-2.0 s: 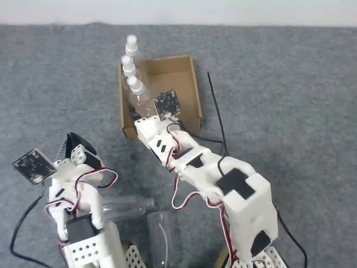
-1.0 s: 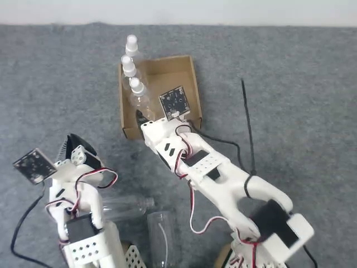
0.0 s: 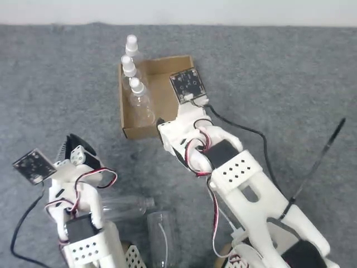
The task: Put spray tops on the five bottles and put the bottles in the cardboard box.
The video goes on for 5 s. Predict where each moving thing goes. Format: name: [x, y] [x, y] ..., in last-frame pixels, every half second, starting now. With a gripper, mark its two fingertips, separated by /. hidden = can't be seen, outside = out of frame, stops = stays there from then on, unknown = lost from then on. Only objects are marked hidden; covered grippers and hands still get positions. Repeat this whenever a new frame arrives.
clear uncapped bottle: [163, 246] [163, 246] [163, 246] [163, 246] [163, 246] [163, 246] [163, 246] [159, 248] stops
left gripper: [66, 136]/[70, 133] [58, 135]/[62, 133] [51, 136]/[55, 134] [48, 137]/[52, 134] stops
right gripper: [160, 118]/[191, 107] [160, 148]/[189, 134] [156, 182]/[185, 168] [149, 216]/[178, 203] [147, 229]/[176, 216] [149, 230]/[177, 217] [149, 232]/[177, 219] [149, 226]/[178, 214] [153, 209]/[185, 202] [152, 217]/[183, 208] [145, 241]/[173, 226]

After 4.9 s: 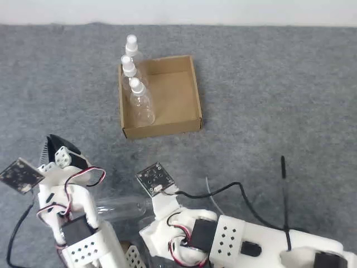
clear uncapped bottle: [157, 249] [161, 248] [164, 237] [168, 211] [174, 179] [187, 153] [202, 149] [209, 147] [215, 149] [220, 152] [222, 155]
left gripper: [46, 136]/[50, 134] [46, 136]/[50, 134] [46, 136]/[50, 134] [46, 136]/[50, 134] [46, 136]/[50, 134] [53, 138]/[57, 136] [68, 144]/[72, 142] [90, 161]/[94, 158] [100, 170]/[104, 167] stops
right gripper: [146, 241]/[174, 226] [145, 239]/[170, 226] [149, 222]/[173, 213] [158, 188]/[182, 187] [172, 150]/[194, 158] [193, 124]/[211, 139] [209, 126]/[225, 142] [216, 126]/[231, 143] [219, 130]/[234, 147] [220, 133]/[237, 151] [219, 134]/[240, 151]

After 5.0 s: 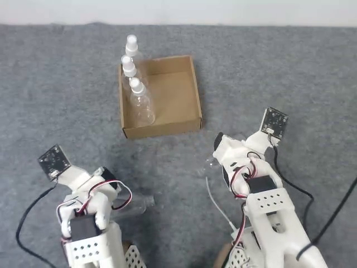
left gripper: [100, 170]/[104, 167] [109, 170]/[113, 167] [116, 169]/[121, 166] stops
right gripper: [219, 134]/[240, 151] [228, 133]/[250, 147] [235, 133]/[259, 143] [235, 138]/[263, 141] [236, 144]/[266, 138] [238, 157]/[266, 130] [236, 170]/[253, 132] [228, 171]/[240, 134] [221, 173]/[227, 136] [219, 173]/[222, 138] [218, 172]/[220, 139]

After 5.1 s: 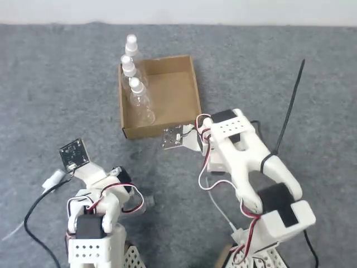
clear uncapped bottle: [222, 156] [225, 157] [228, 158] [230, 158] [231, 159] [228, 156] [225, 153] [223, 149] [224, 146] [229, 142] [229, 141]
right gripper: [218, 172]/[220, 140] [215, 170]/[224, 141] [213, 169]/[223, 142] [210, 168]/[222, 143] [207, 166]/[221, 144] [205, 164]/[222, 144] [203, 162]/[223, 145] [204, 157]/[226, 143] [208, 148]/[232, 139] [214, 137]/[238, 133] [214, 136]/[238, 131]

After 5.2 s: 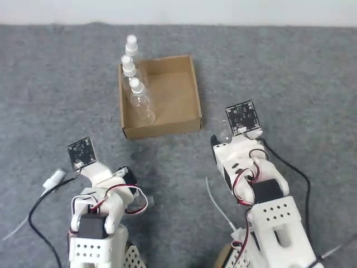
left gripper: [121, 169]/[127, 166] [109, 157]/[114, 156] [94, 143]/[99, 143] [64, 145]/[78, 144] [47, 149]/[63, 152] [46, 157]/[62, 163] [48, 167]/[64, 176] [48, 172]/[65, 182] [48, 173]/[64, 182] [48, 174]/[64, 182] [54, 179]/[68, 186]

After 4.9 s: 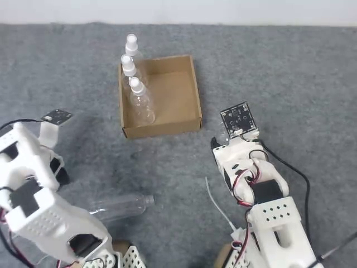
clear uncapped bottle: [228, 142] [228, 142] [228, 142] [228, 142] [228, 142] [228, 142] [228, 141] [228, 141] [228, 141] [215, 146] [202, 149]
white spray top with tube: hidden [47, 211] [44, 198] [46, 183] [43, 177] hidden [49, 156] [51, 148] [54, 137] [66, 128] [76, 120]
left gripper: [51, 176]/[66, 184] [67, 192]/[75, 197] [61, 180]/[69, 185] [57, 168]/[65, 172] [46, 154]/[54, 154] [41, 141]/[50, 139] [36, 130]/[45, 125] [34, 124]/[44, 118] [33, 120]/[44, 112] [44, 113]/[55, 103] [54, 107]/[64, 98]
right gripper: [214, 137]/[237, 131] [214, 137]/[237, 131] [214, 137]/[237, 131] [214, 137]/[237, 131] [214, 137]/[237, 131] [214, 137]/[237, 131] [213, 136]/[237, 130] [213, 136]/[237, 130] [213, 136]/[237, 130] [200, 143]/[224, 134] [187, 149]/[210, 138]

